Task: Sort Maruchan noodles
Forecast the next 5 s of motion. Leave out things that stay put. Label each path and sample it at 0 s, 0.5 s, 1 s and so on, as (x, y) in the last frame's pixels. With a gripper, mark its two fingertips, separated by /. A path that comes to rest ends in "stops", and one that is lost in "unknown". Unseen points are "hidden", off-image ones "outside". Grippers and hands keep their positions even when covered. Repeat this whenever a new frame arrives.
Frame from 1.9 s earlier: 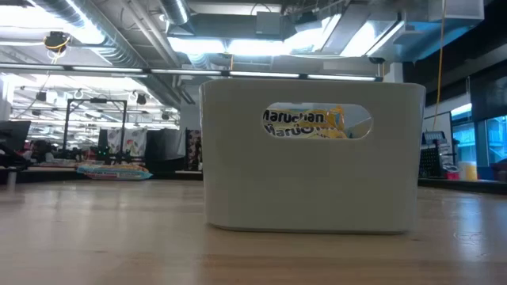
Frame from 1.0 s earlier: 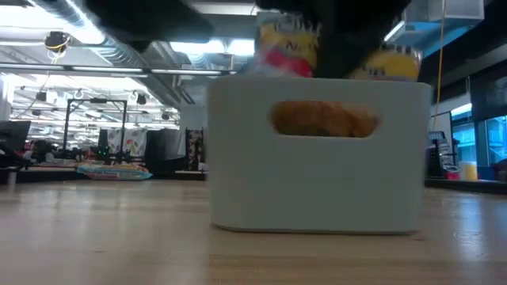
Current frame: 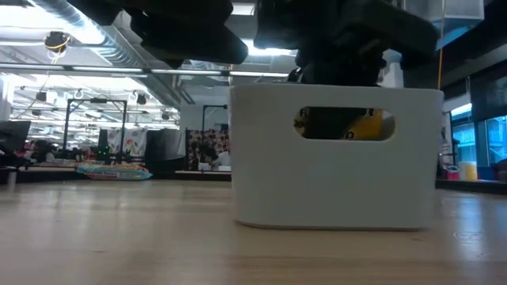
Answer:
white plastic bin: (335, 157) (325, 157) stops
yellow and blue Maruchan ramen packet: (334, 150) (326, 152) (322, 154) stops
yellow and blue Maruchan ramen packet: (114, 172) (114, 172) (114, 172) (114, 172) (114, 172) (114, 172) (118, 170) (124, 168) (120, 162) (93, 173) (89, 174)
robot's left gripper: (253, 53)/(242, 18) (253, 54)/(241, 18) (252, 55)/(240, 20) (215, 40)/(195, 10) (178, 84)/(171, 78) (163, 106)/(168, 105) (120, 144)/(131, 147) (115, 164)/(126, 168) (107, 172)/(114, 176) (104, 161)/(105, 163) (137, 133)/(136, 136)
robot's right gripper: (303, 150)/(297, 149) (298, 143)/(289, 144) (308, 81)/(294, 96) outside/(332, 22) (359, 9)/(342, 36) (341, 16)/(331, 50) (332, 47)/(327, 71) (333, 58)/(328, 81) (335, 55)/(329, 81) (331, 40)/(325, 70) (325, 39)/(320, 68)

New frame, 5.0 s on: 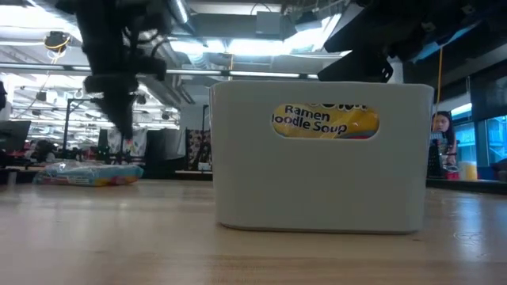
yellow and blue Maruchan ramen packet: (89, 174) (91, 174) (94, 174) (109, 152) (123, 129) (138, 106) (148, 93) (149, 93) (149, 91) (150, 84) (152, 76)
robot's left gripper: (137, 133)/(136, 136) (96, 153)/(85, 163) (85, 168)/(75, 184) (99, 179)/(98, 180) (104, 144)/(104, 144) (121, 95)/(121, 95) (136, 79)/(136, 79) (143, 76)/(143, 76) (148, 74)/(147, 74) (157, 78)/(152, 75) (160, 82)/(154, 73)
robot's right gripper: (325, 39)/(320, 68) (328, 44)/(322, 71) (329, 50)/(322, 74) (329, 48)/(322, 73) (326, 36)/(319, 65) (304, 11)/(300, 40) (227, 35)/(228, 43) (186, 67)/(189, 69) (184, 84)/(185, 83) (190, 81)/(191, 82) (186, 71)/(188, 74)

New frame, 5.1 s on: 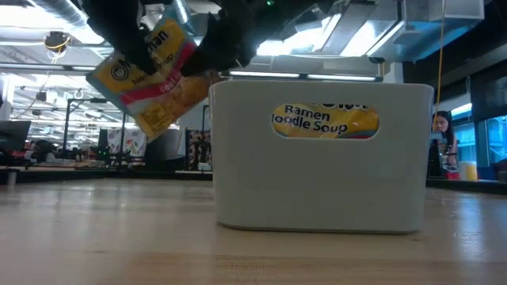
yellow and blue Maruchan ramen packet: (152, 74) (165, 46) (178, 18) (204, 6) (292, 9) (274, 71) (313, 107) (323, 113) stops
robot's left gripper: (161, 82)/(156, 74) (167, 77)/(165, 73) (172, 58)/(168, 52) outside outside (280, 89)/(281, 78) (308, 114)/(317, 99) outside (196, 29)/(179, 3) (160, 91)/(144, 81) (175, 79)/(163, 69)
robot's right gripper: (185, 66)/(189, 69) (180, 55)/(186, 62) outside/(270, 21) outside/(407, 13) outside outside outside outside (383, 65)/(381, 67) (327, 83)/(327, 84) (357, 38)/(356, 39)

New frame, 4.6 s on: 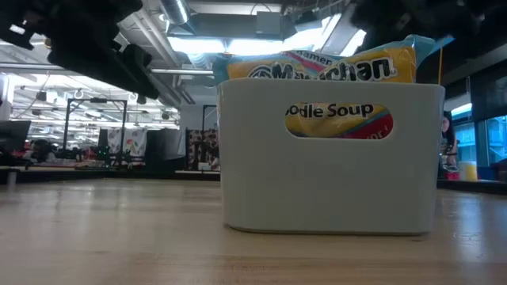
robot's left gripper: (159, 95)/(141, 88) (174, 76)/(163, 66) (165, 72)/(157, 63) (145, 64)/(135, 53) (137, 67)/(127, 56) (138, 74)/(129, 63) stops
robot's right gripper: (329, 74)/(329, 75) (361, 35)/(360, 36) (368, 34)/(367, 35) (388, 37)/(387, 39) (397, 58)/(396, 59) (396, 69)/(395, 70) stops

